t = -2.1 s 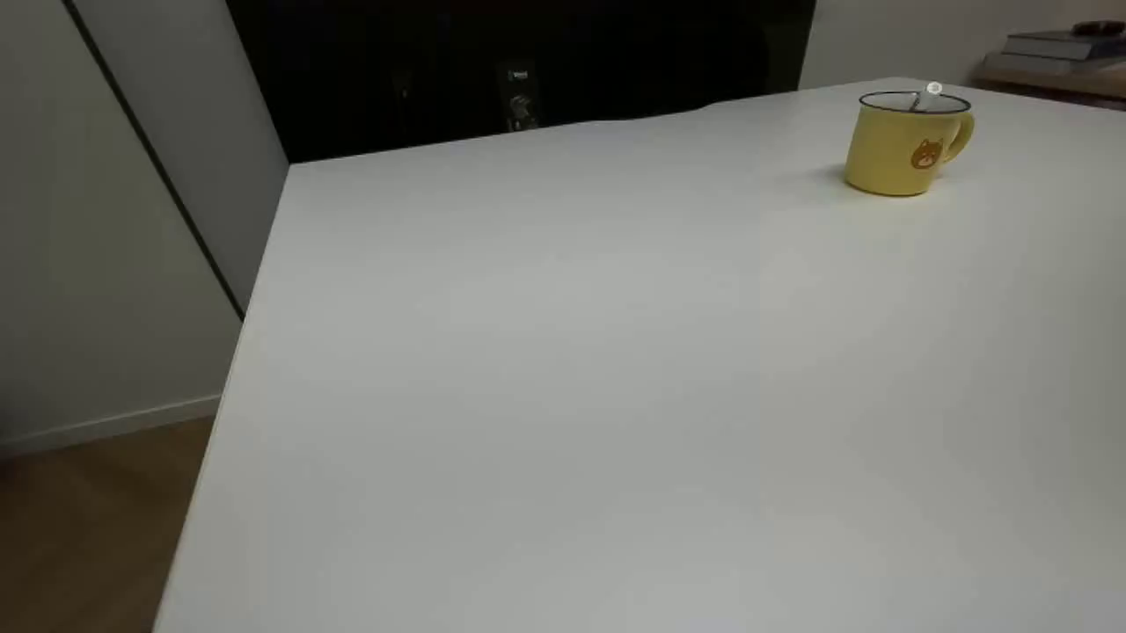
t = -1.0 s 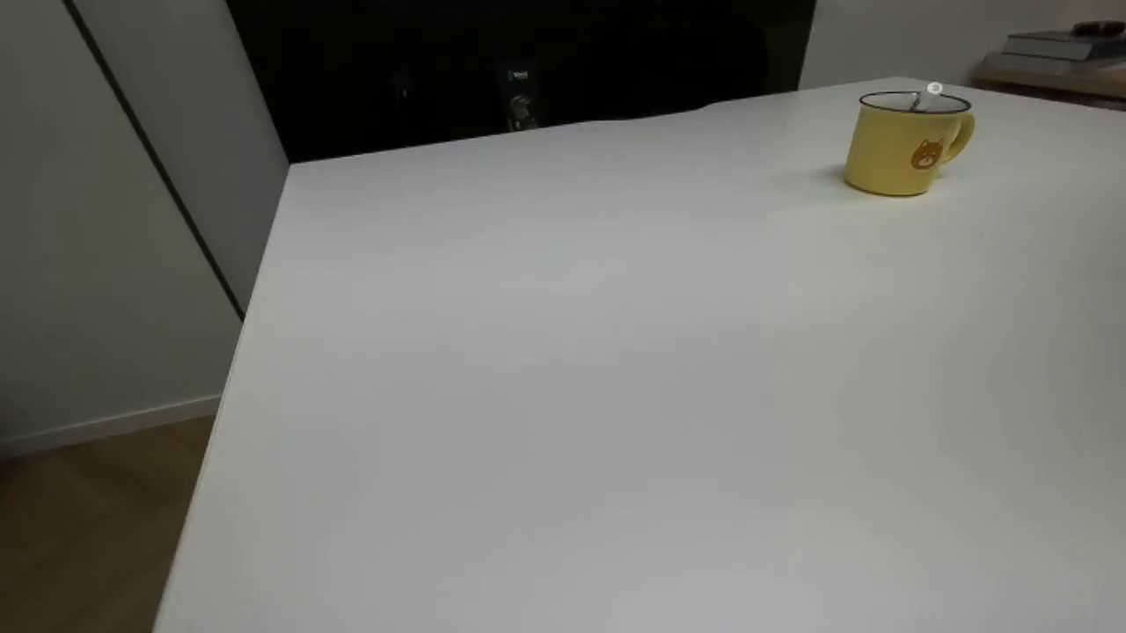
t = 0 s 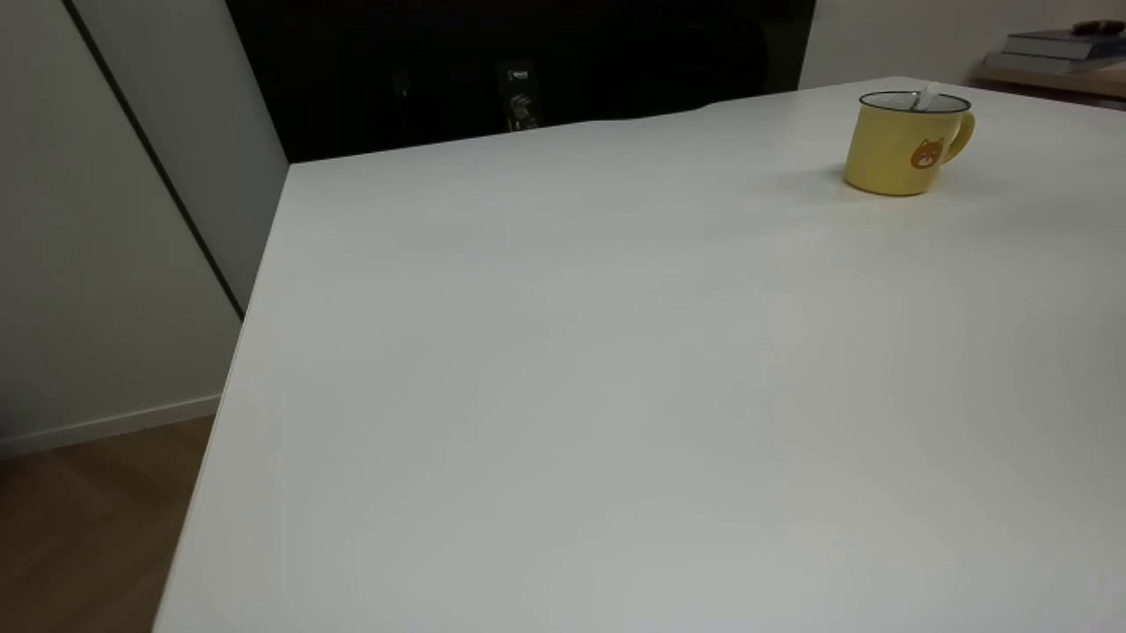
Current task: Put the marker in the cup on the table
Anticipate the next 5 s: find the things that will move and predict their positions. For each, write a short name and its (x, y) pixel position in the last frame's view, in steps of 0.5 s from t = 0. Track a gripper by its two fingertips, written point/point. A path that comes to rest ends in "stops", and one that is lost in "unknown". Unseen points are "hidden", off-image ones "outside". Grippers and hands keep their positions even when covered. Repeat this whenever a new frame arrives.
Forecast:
gripper: outside outside outside outside (1048, 6)/(972, 24) (1039, 4)/(958, 36) (1047, 11)/(946, 51) (1036, 45)/(931, 85) (1042, 48)/(937, 88) (1037, 50)/(931, 88) (1020, 58)/(916, 91)

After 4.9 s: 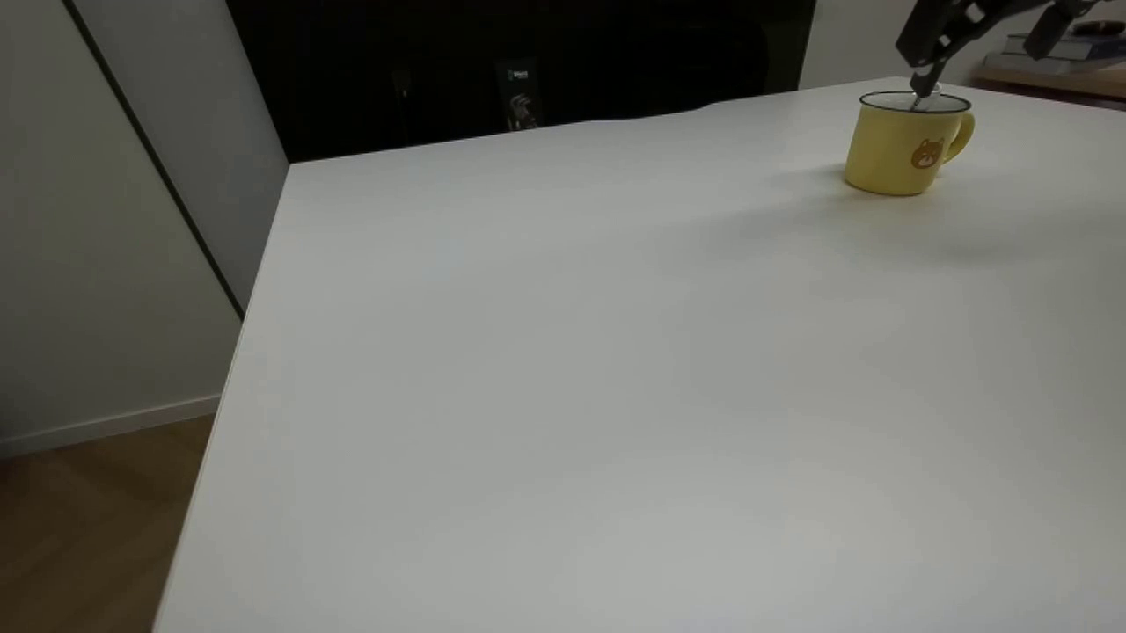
white marker with blue cap: (901, 130) (901, 130) (903, 130) (911, 130) (920, 123) (912, 95) (894, 25) (877, 45) (861, 101) (867, 171) (899, 244)
gripper: (1024, 56)/(919, 90) (1018, 55)/(913, 87) (1017, 67)/(916, 99) (981, 91)/(931, 106) (959, 85)/(940, 91) (945, 40)/(925, 45) outside outside (888, 11)/(872, 19) (914, 130)/(900, 140) (959, 156)/(908, 181)

